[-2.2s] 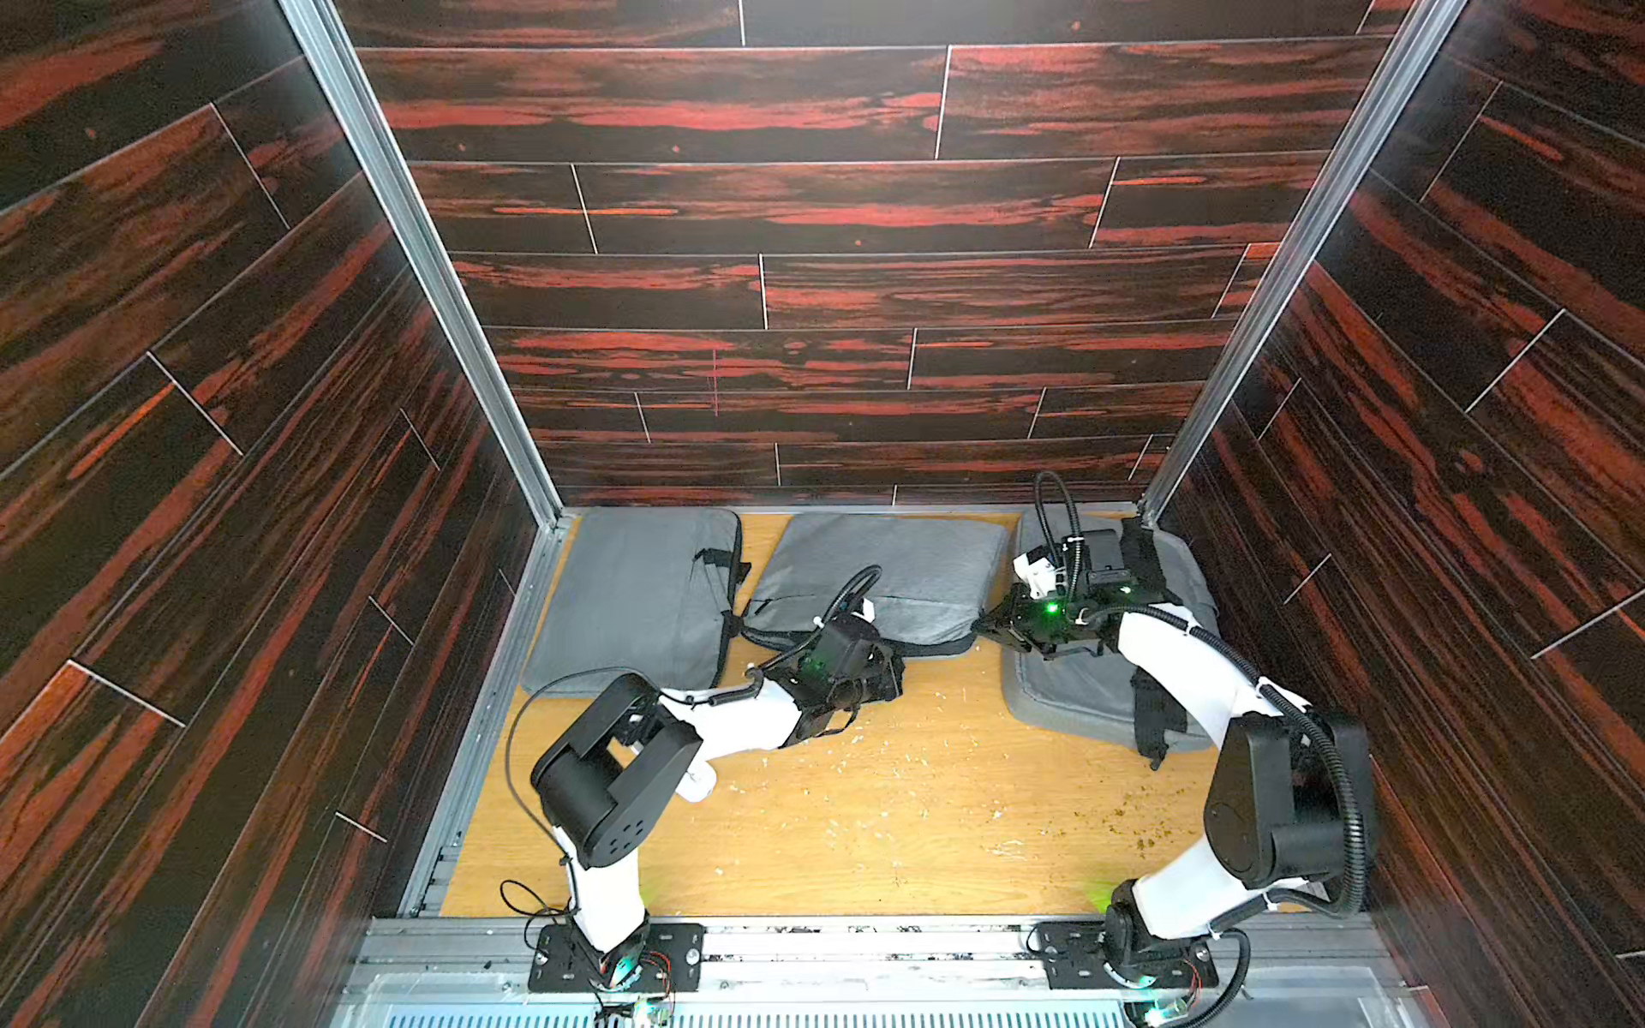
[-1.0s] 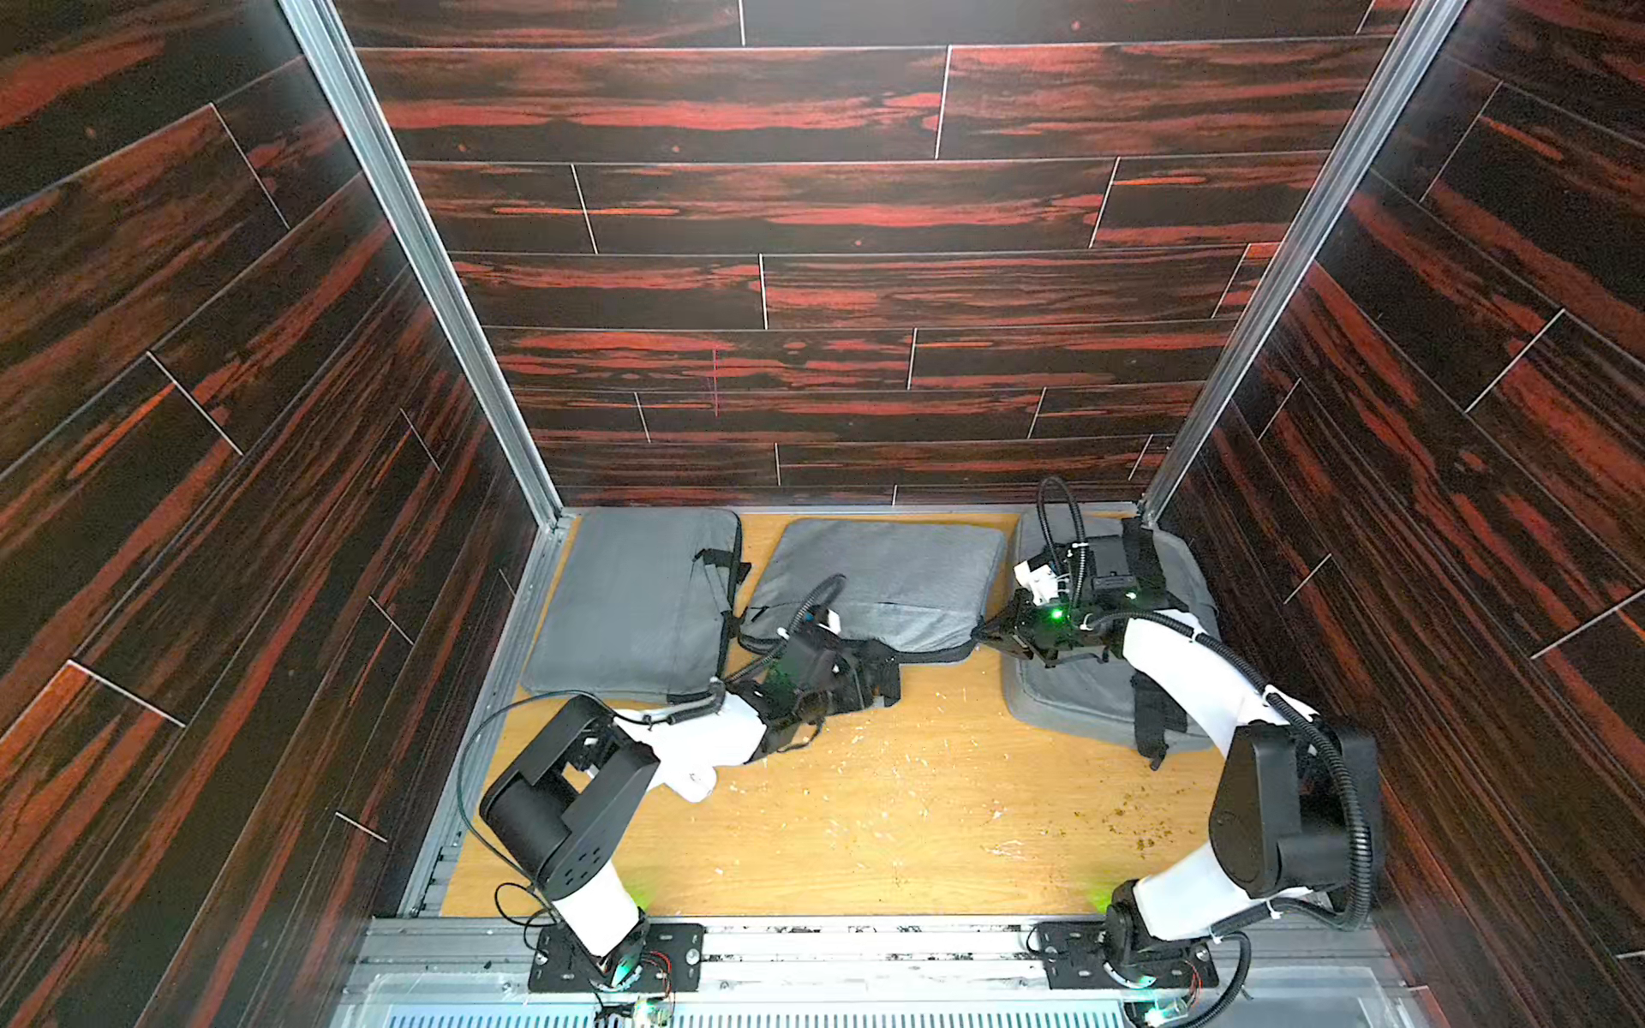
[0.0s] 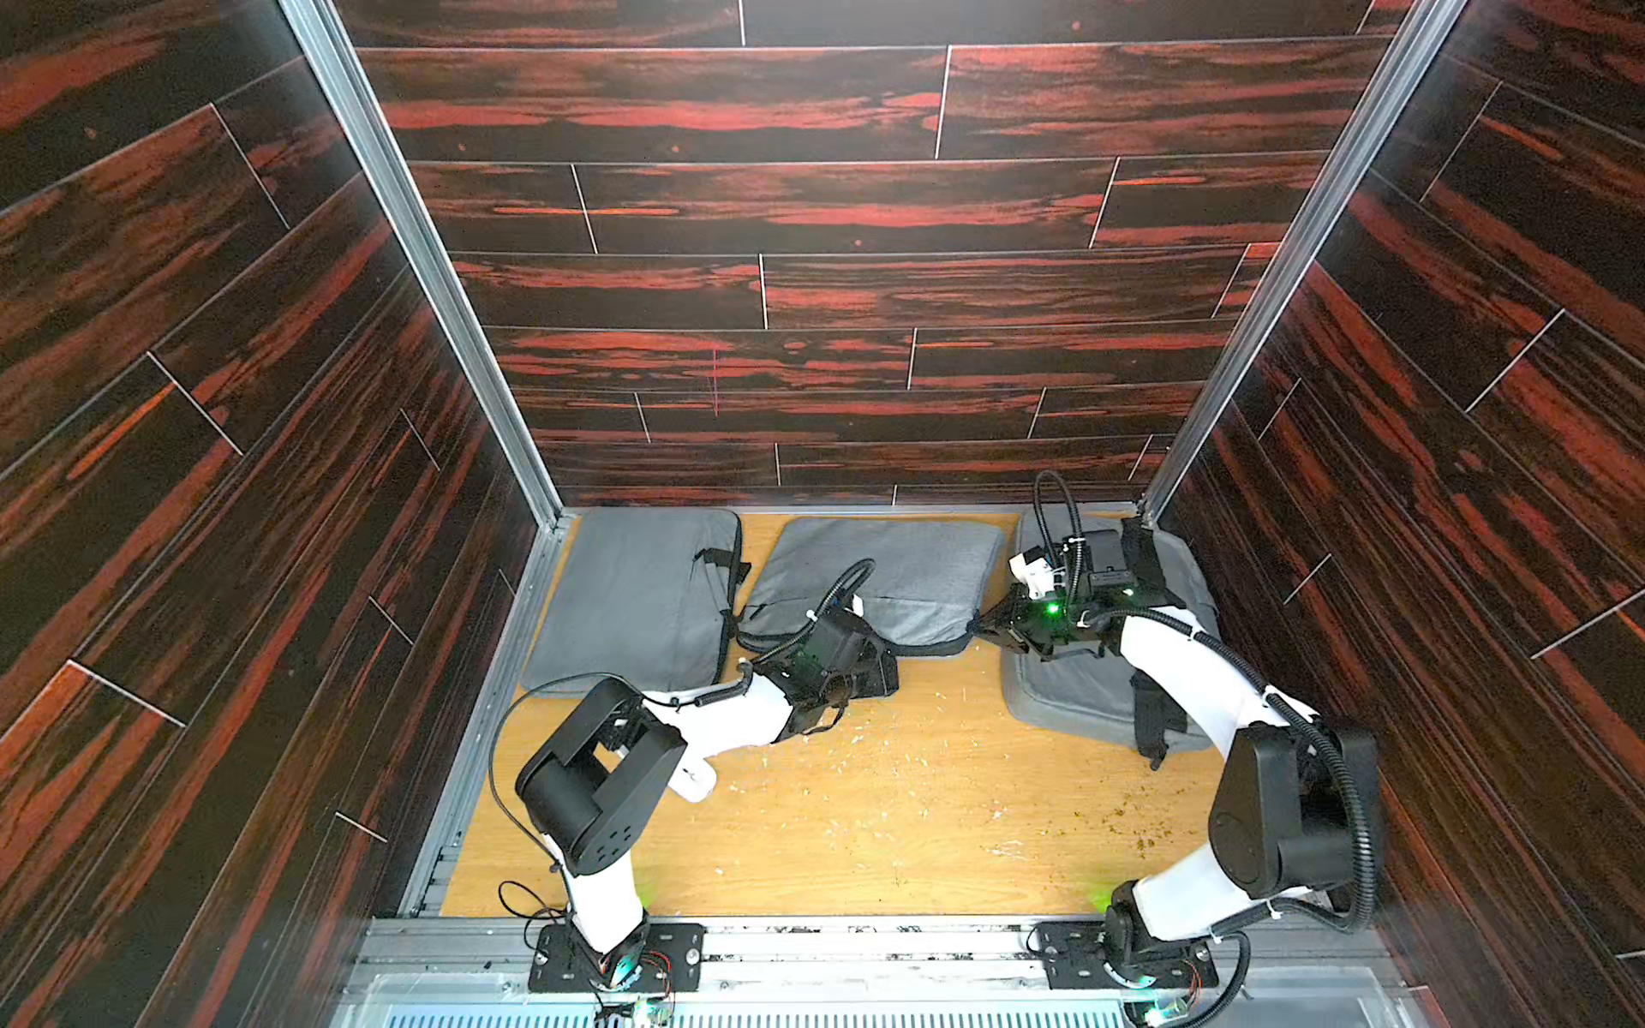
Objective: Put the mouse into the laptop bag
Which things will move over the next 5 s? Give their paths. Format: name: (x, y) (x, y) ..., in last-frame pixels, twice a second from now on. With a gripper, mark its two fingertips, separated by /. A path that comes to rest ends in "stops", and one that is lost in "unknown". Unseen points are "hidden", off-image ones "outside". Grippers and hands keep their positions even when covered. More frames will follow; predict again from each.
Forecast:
robot's left gripper: (876, 661)/(892, 659) (890, 657)/(900, 656) (892, 658)/(894, 658) (885, 661)/(887, 661) (883, 666)/(884, 666) (843, 696)/(846, 695) (819, 701)/(840, 696) (792, 644)/(830, 639) (794, 637)/(832, 634) (786, 614)/(818, 609) (803, 654)/(831, 648)
robot's right gripper: (971, 628)/(972, 629) (972, 624)/(973, 625) (975, 620)/(976, 620) (982, 626)/(983, 627) (979, 626)/(980, 627) (1008, 594)/(1009, 595) (1022, 563)/(1030, 571) (948, 656)/(970, 662) (916, 661)/(939, 668) (934, 637)/(934, 637) (928, 615)/(928, 615)

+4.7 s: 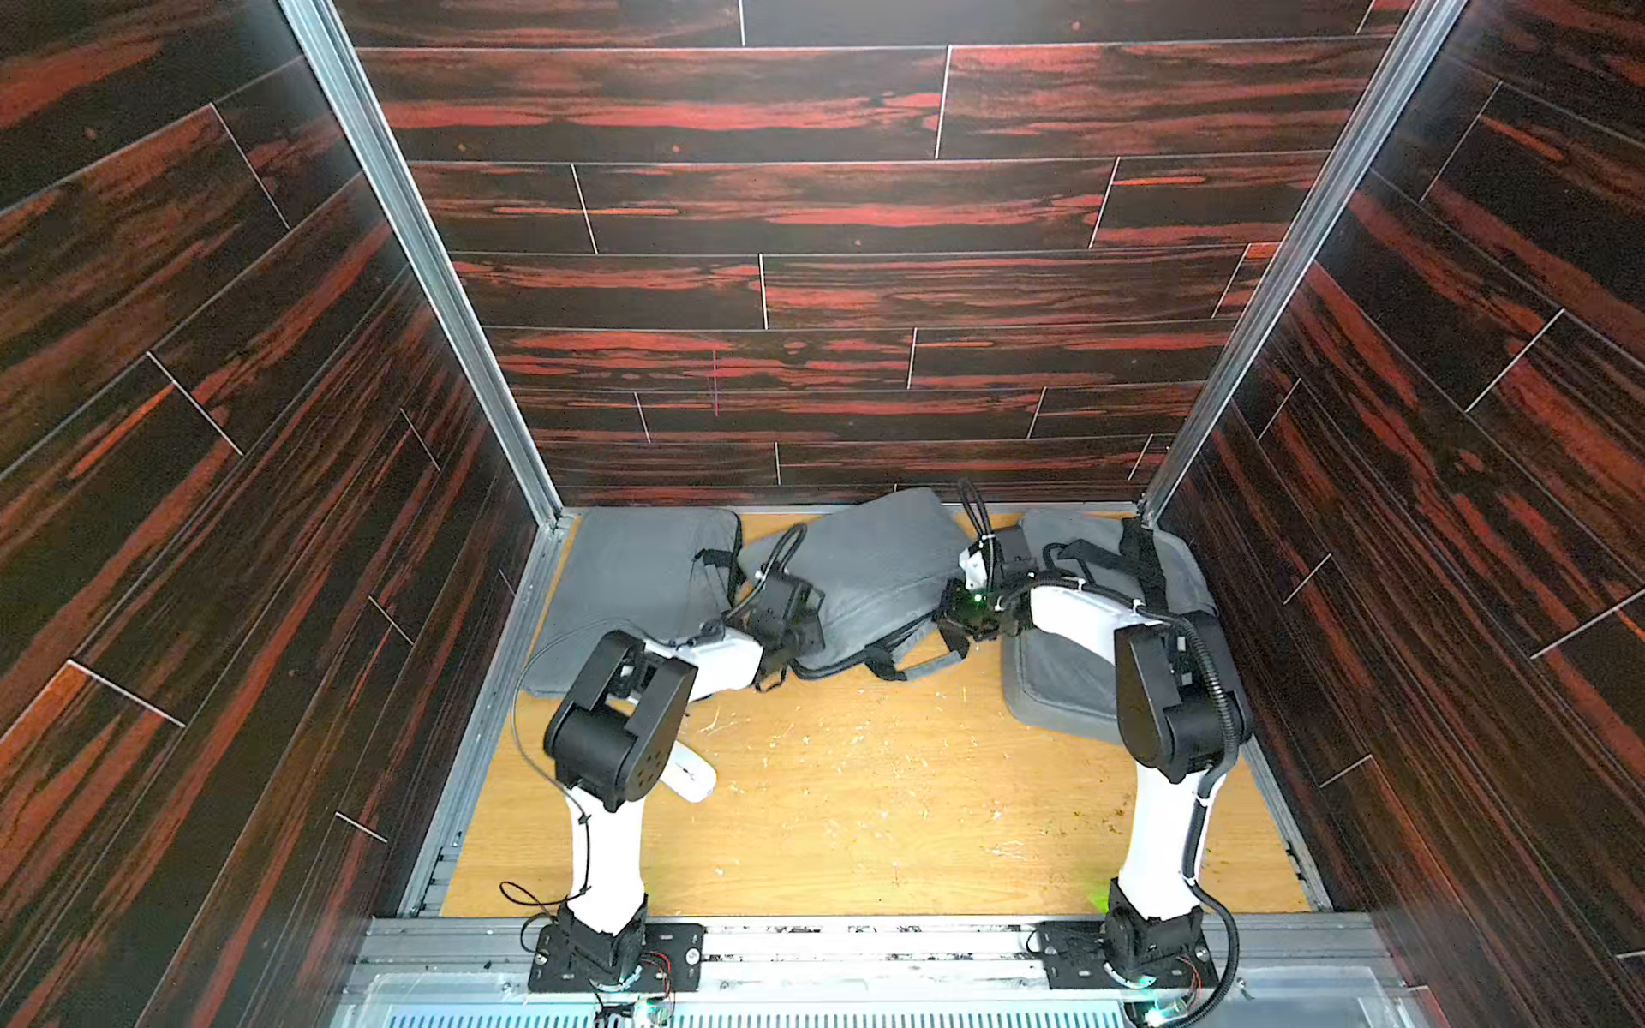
grey laptop bag with carry handle: (861, 583) (859, 601) (869, 619) stops
robot's left gripper: (790, 635)/(819, 628) (823, 675)/(851, 671) (855, 680)/(886, 680) (874, 680)/(911, 682) (865, 679)/(901, 684) (889, 674)/(925, 698) (899, 653)/(925, 673) (913, 655)/(915, 656) (906, 646)/(908, 646) stops
robot's right gripper: (935, 617)/(936, 617) (932, 614)/(932, 614) (947, 669)/(962, 678) (932, 682)/(949, 696) (935, 693)/(935, 694) (939, 656)/(939, 657) (937, 656)/(938, 656) (987, 654)/(1005, 661) (996, 674)/(1003, 676) (973, 625)/(978, 626) (963, 606)/(966, 607)

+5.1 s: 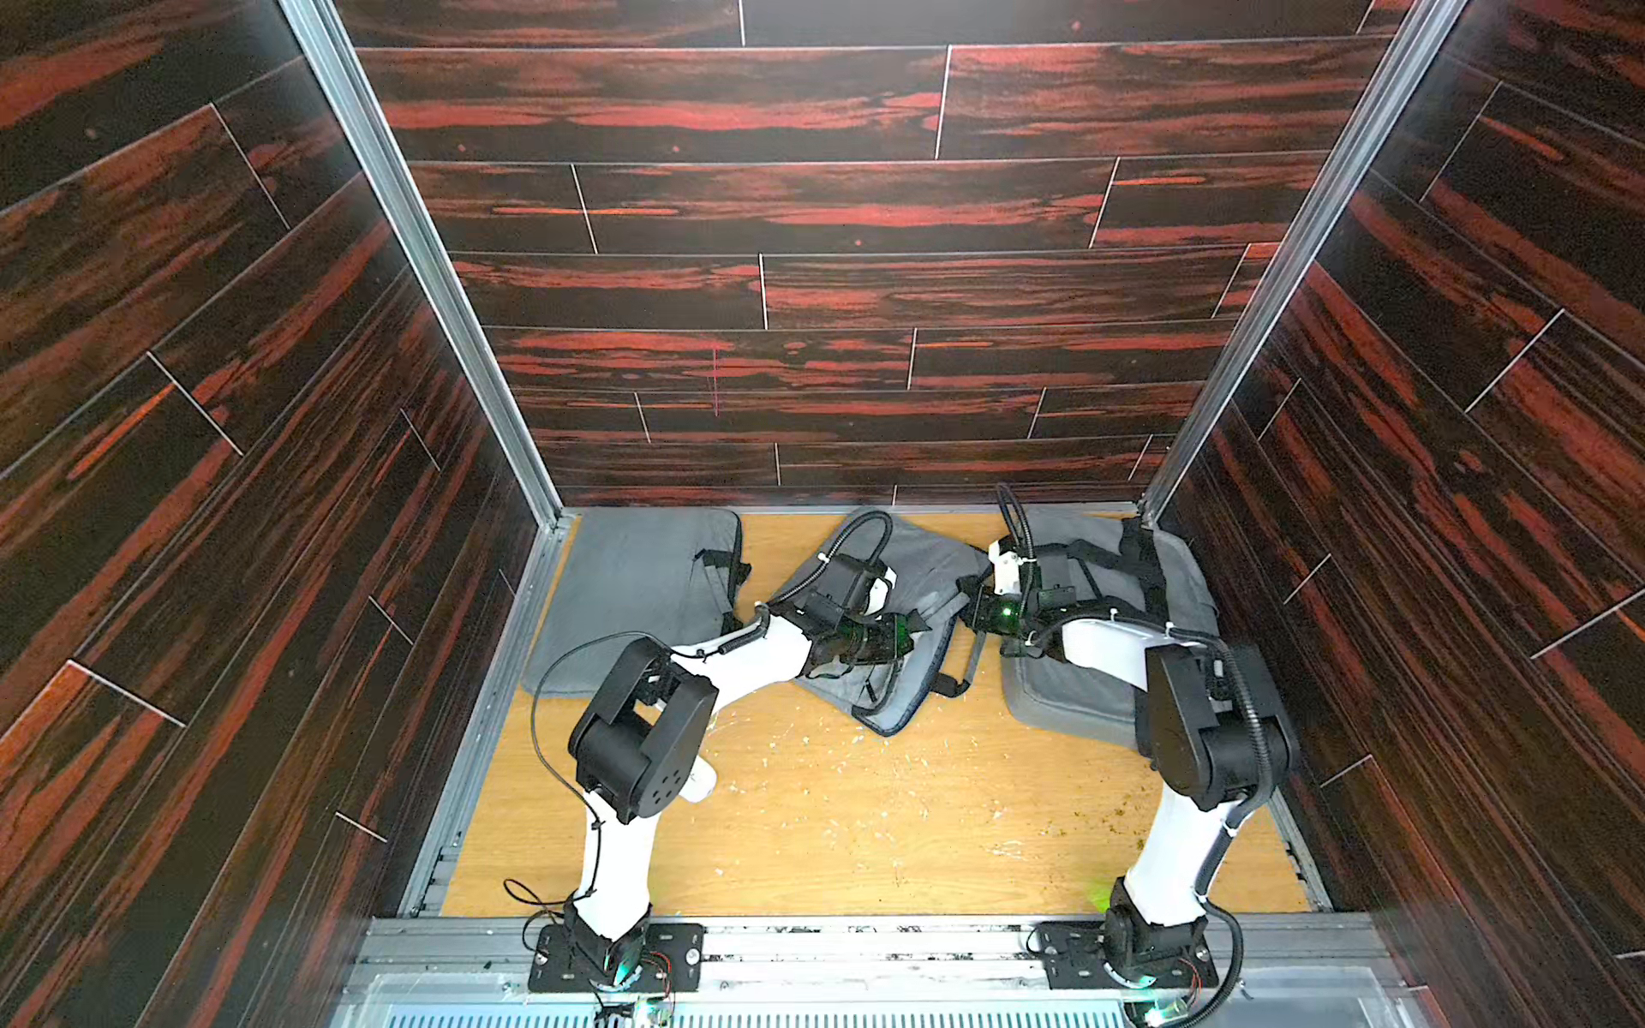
robot's left gripper: (911, 642)/(913, 642) (911, 643)/(914, 643) (913, 640)/(915, 640) (916, 647)/(938, 642) (956, 545)/(961, 544) (934, 597)/(935, 597) stops
robot's right gripper: (962, 603)/(965, 604) (957, 610)/(962, 611) (956, 600)/(957, 600) (961, 617)/(961, 617) (953, 621)/(954, 621) (966, 638)/(974, 640) (976, 613)/(981, 613) (957, 636)/(968, 636) (956, 619)/(965, 619) (953, 636)/(953, 636) (958, 661)/(960, 661)

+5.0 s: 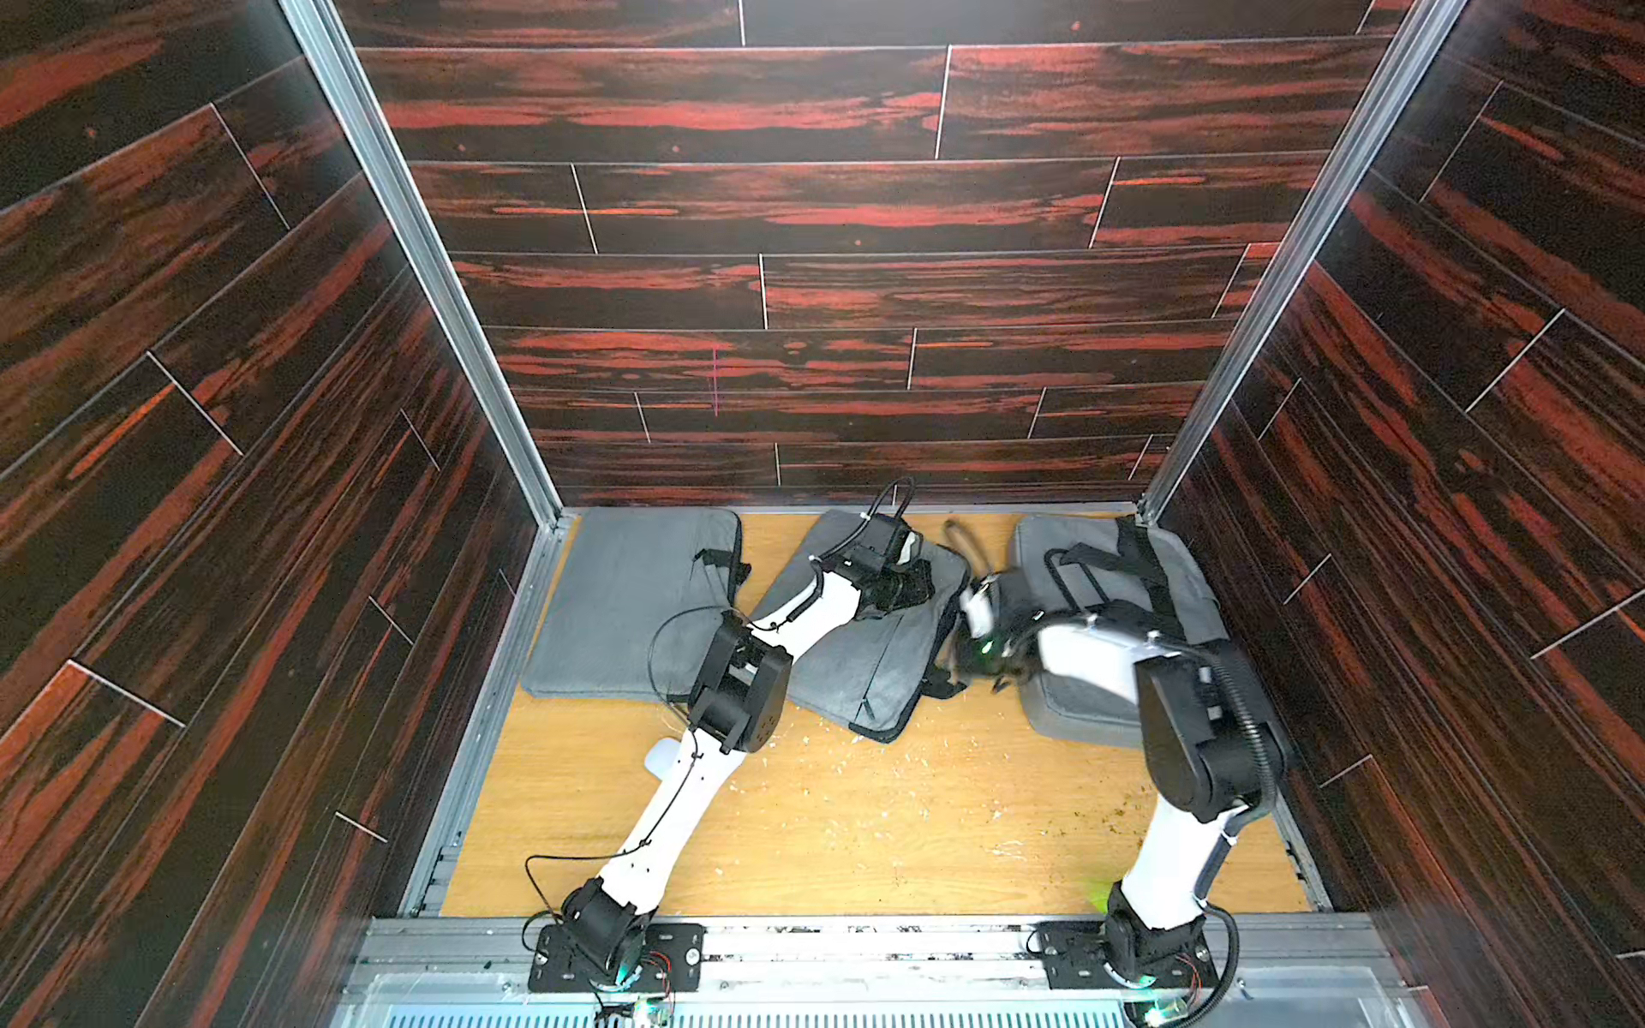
robot's right gripper: (957, 661)/(960, 661) (973, 612)/(983, 612) (961, 606)/(973, 604) (951, 602)/(963, 601) (957, 625)/(966, 625) (957, 627)/(964, 628) (945, 609)/(953, 609) (948, 618)/(956, 618) (950, 615)/(951, 615) (951, 617)/(951, 617) (950, 628)/(950, 628)

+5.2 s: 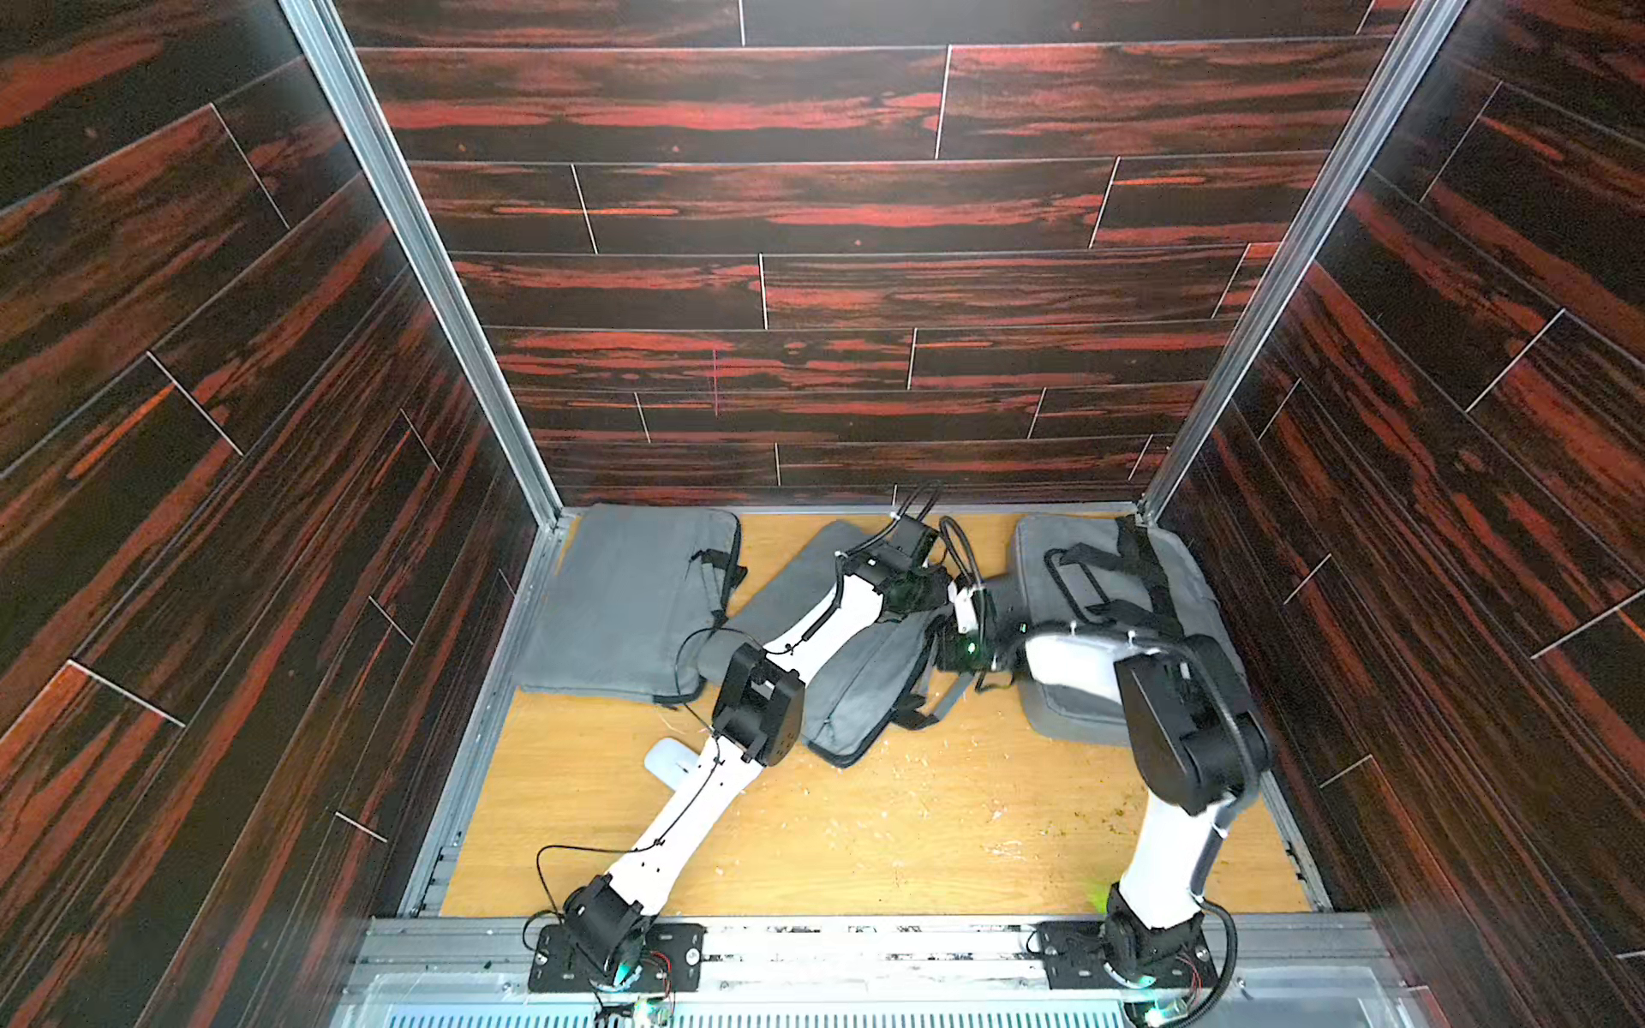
grey laptop bag with carry handle: (822, 637) (812, 650) (826, 670) (832, 690) (848, 694) (851, 695) (848, 695) (838, 691) (827, 688) stops
robot's left gripper: (935, 590)/(936, 589) (927, 592)/(928, 592) (927, 586)/(928, 586) (877, 581)/(878, 581) (917, 642)/(918, 642) (929, 667)/(930, 667) (929, 655)/(930, 655) (921, 648)/(922, 648) (862, 637)/(863, 637) (861, 644)/(863, 643) (892, 681)/(893, 681)
robot's right gripper: (941, 651)/(941, 651) (916, 702)/(916, 702) (923, 739)/(923, 739) (944, 749)/(944, 749) (965, 720)/(965, 720) (979, 733)/(979, 733) (975, 793)/(975, 793) (940, 778)/(940, 778) (997, 706)/(997, 706) (946, 717)/(968, 719) (917, 744)/(939, 744)

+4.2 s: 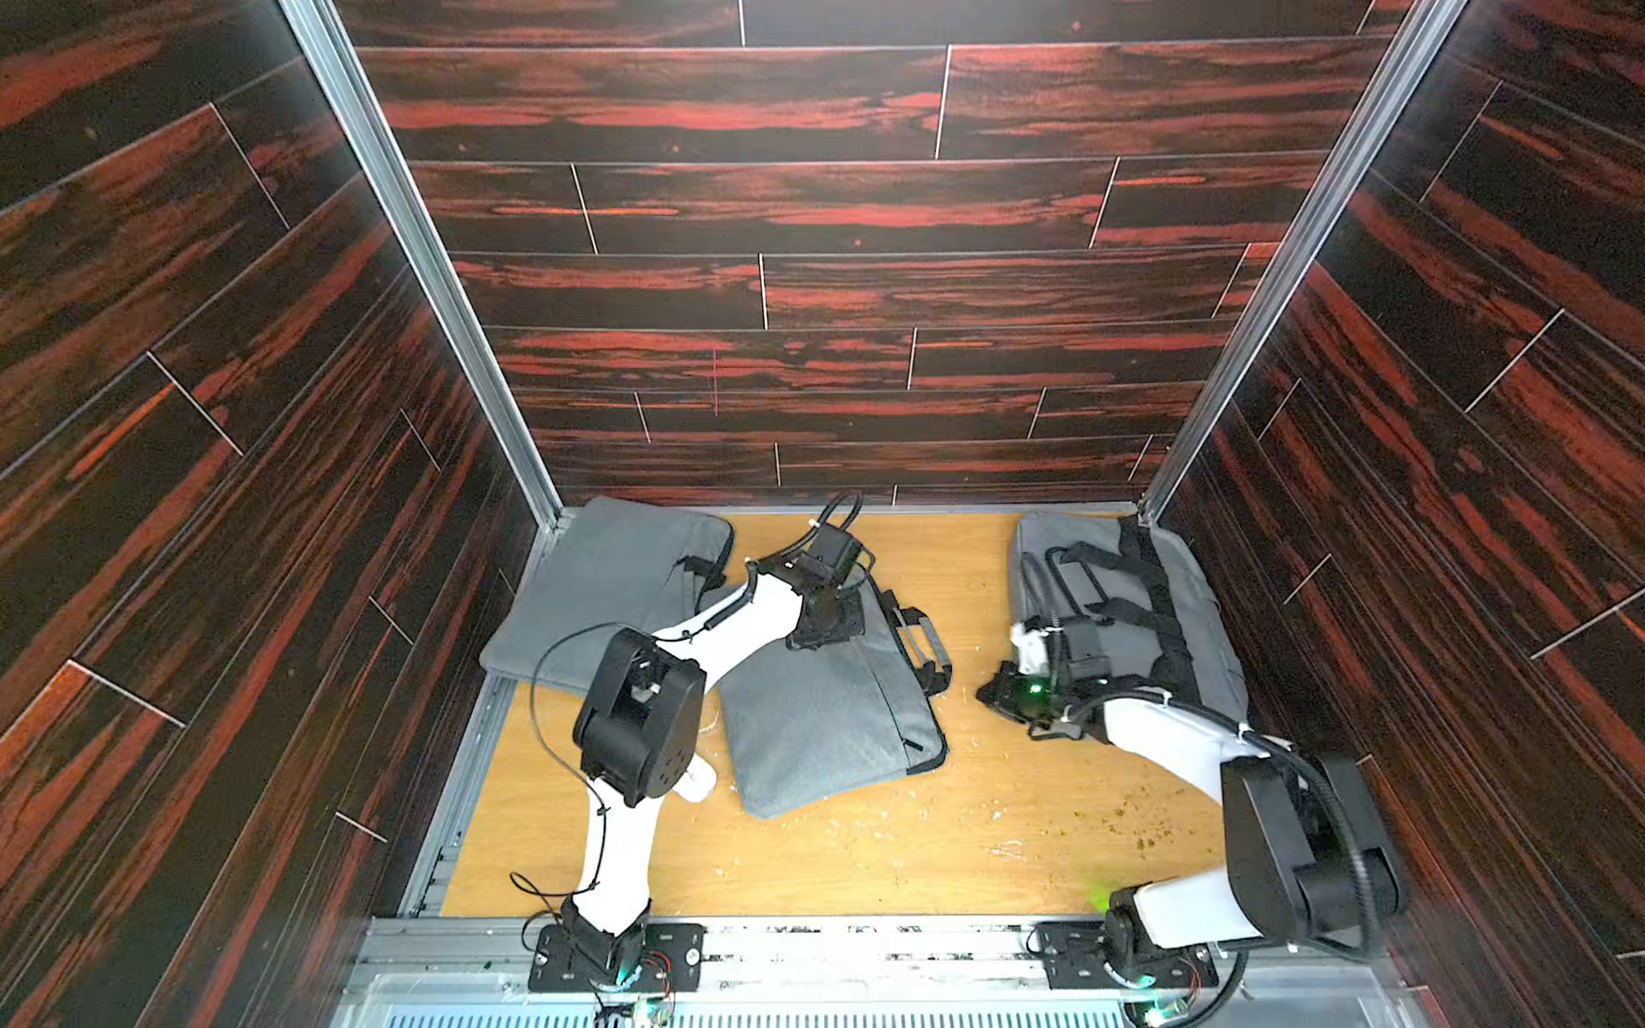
robot's left gripper: (846, 628)/(847, 627) (880, 663)/(881, 663) (897, 681)/(898, 681) (902, 676)/(903, 676) (902, 676)/(903, 676) (903, 676)/(904, 676) (904, 676)/(905, 676) (916, 689)/(917, 689) (933, 724)/(934, 724) (944, 722)/(945, 722) (948, 720)/(949, 720)
robot's right gripper: (980, 693)/(981, 694) (937, 740)/(961, 741) (916, 747)/(935, 747) (939, 772)/(960, 772) (923, 721)/(944, 722) (931, 764)/(946, 765) (944, 766)/(944, 766) (966, 764)/(966, 764) (973, 776)/(973, 776) (958, 794)/(958, 794) (945, 809)/(954, 809)

